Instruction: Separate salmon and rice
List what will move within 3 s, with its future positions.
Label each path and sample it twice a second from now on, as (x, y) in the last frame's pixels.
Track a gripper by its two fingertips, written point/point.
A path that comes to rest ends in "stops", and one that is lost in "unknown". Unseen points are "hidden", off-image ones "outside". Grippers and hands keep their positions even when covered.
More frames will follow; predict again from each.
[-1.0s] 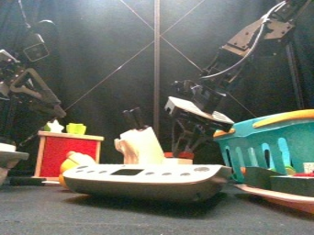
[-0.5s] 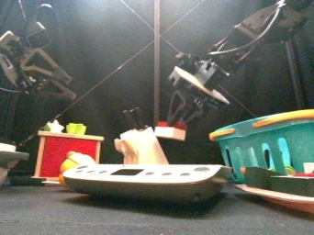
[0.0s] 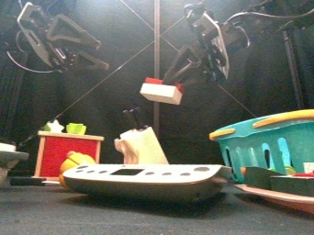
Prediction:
red toy salmon slice: (164, 86) (151, 86) (148, 82) (147, 81) (147, 82) stops
white toy rice block: (161, 94) (148, 95) (145, 91) (144, 90) (143, 91) stops
robot's left gripper: (106, 62)/(97, 42) (126, 88)/(119, 73) (134, 93)/(128, 79) (143, 92)/(139, 78) (143, 92)/(139, 80) stops
robot's right gripper: (165, 75)/(172, 86) (154, 75)/(160, 85) (152, 67)/(156, 79) (152, 69)/(156, 80) (151, 70)/(156, 81) stops

